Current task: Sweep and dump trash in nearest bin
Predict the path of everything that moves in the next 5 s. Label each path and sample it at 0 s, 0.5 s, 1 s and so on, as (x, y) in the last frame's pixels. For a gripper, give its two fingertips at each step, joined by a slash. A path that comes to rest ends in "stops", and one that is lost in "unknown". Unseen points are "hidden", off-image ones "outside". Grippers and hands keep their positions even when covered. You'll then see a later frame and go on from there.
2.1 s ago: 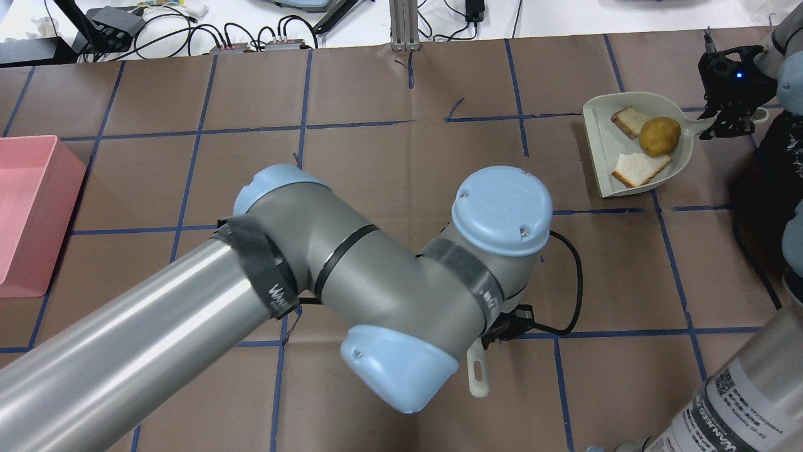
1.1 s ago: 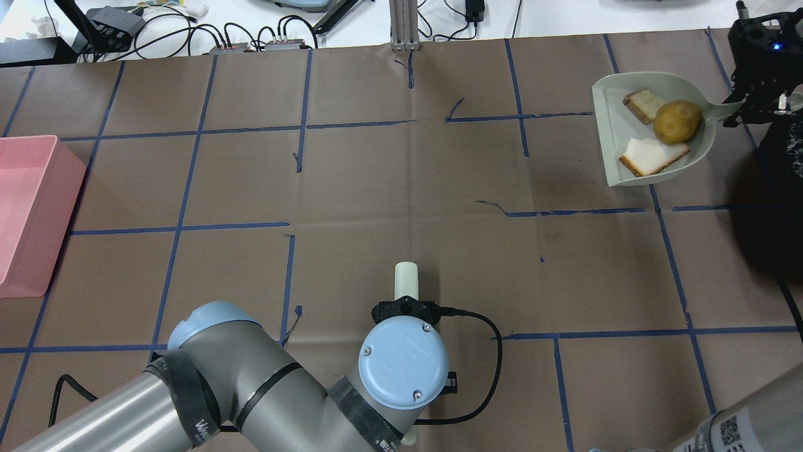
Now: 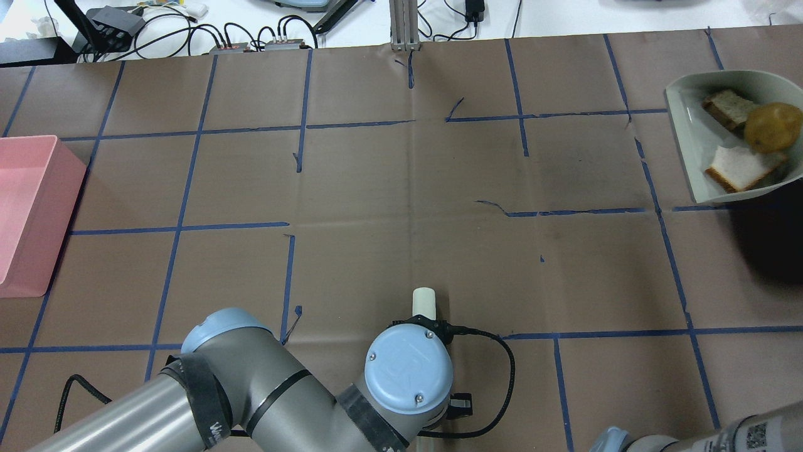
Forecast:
white hand brush: (425, 373) (420, 376) (415, 380) (412, 380) stops
robot's left gripper: (417, 414)/(433, 414) (411, 423)/(427, 423) (409, 425)/(425, 424) (406, 426)/(422, 425) (405, 426)/(421, 425) (404, 424)/(420, 423) (397, 422)/(423, 420) (385, 404)/(431, 401) (370, 319)/(423, 320) (305, 250)/(360, 255) (207, 199)/(265, 202)

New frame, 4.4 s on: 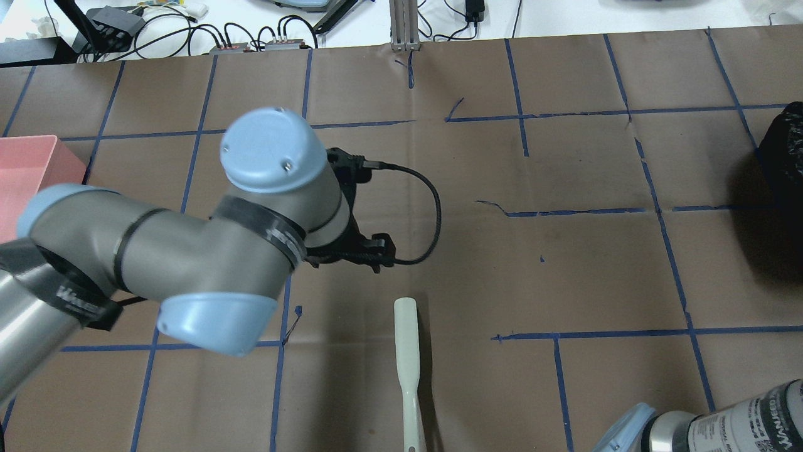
pale green dustpan: hidden hidden hidden hidden hidden hidden hidden hidden (607, 60) (528, 90) (453, 119)
robot's left gripper: (324, 266)/(379, 270) (225, 206)/(283, 209) (182, 192)/(241, 196) (184, 176)/(244, 179) (201, 160)/(262, 166) (207, 165)/(268, 171) (209, 168)/(269, 173) (206, 167)/(267, 173) (205, 170)/(266, 176) (198, 196)/(261, 198) (191, 214)/(256, 216)
robot's right gripper: outside outside outside outside outside outside outside outside (670, 85)/(682, 67) (563, 121)/(580, 110) (479, 156)/(498, 150)

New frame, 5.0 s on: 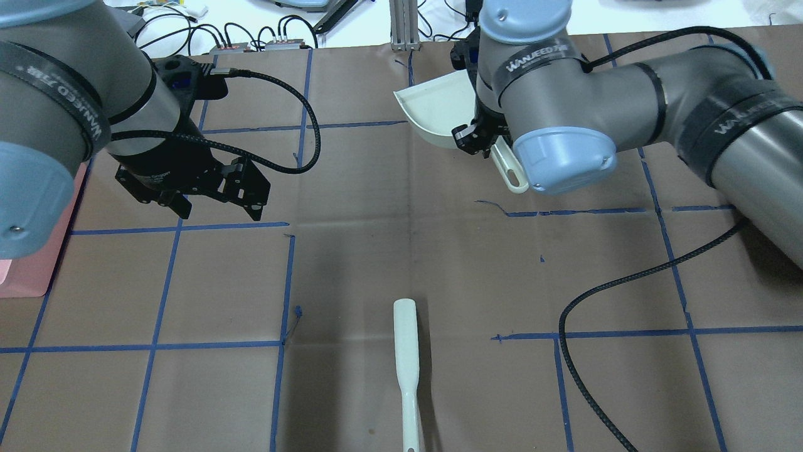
pale green dustpan: (457, 118) (418, 135) (404, 150) (400, 156) stops
robot's right gripper: (485, 153)/(503, 147) (427, 175)/(444, 172) (397, 184)/(414, 184) (394, 189)/(410, 189) (394, 194)/(409, 194) (393, 189)/(408, 189) (392, 185)/(411, 186) (384, 170)/(429, 171) (425, 152)/(476, 151) (505, 134)/(562, 130) (556, 148)/(619, 145)

